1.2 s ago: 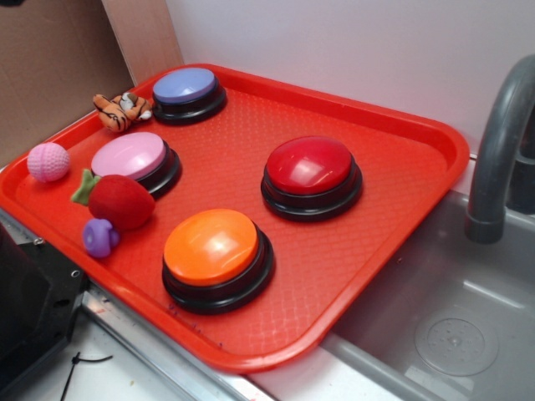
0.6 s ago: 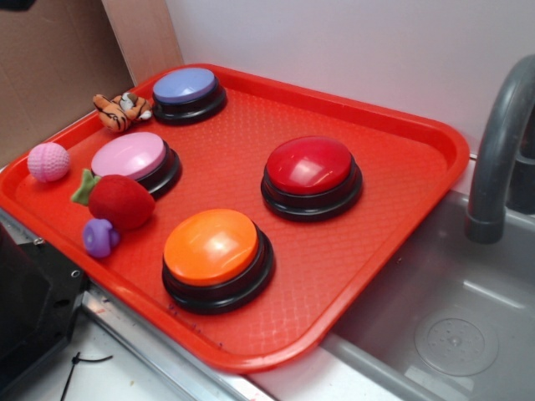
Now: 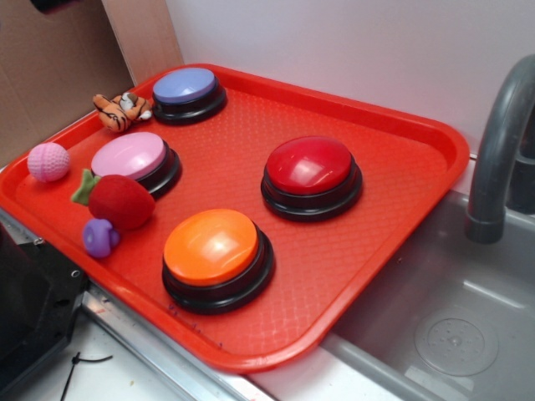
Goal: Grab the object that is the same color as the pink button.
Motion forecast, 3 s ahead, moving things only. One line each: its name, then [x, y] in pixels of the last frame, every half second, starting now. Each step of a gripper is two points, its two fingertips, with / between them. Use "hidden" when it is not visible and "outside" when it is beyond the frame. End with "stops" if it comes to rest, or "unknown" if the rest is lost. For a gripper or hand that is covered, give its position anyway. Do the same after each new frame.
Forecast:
pink dimpled ball: [48, 162] [48, 162] [48, 162] [48, 162] [48, 164] [48, 163] [56, 139]
robot's right gripper: [11, 63]/[74, 36] [20, 115]/[74, 71] [21, 159]/[69, 118] [29, 181]/[74, 146] [38, 193]/[82, 161] [45, 197]/[79, 174] [53, 175]/[85, 158]

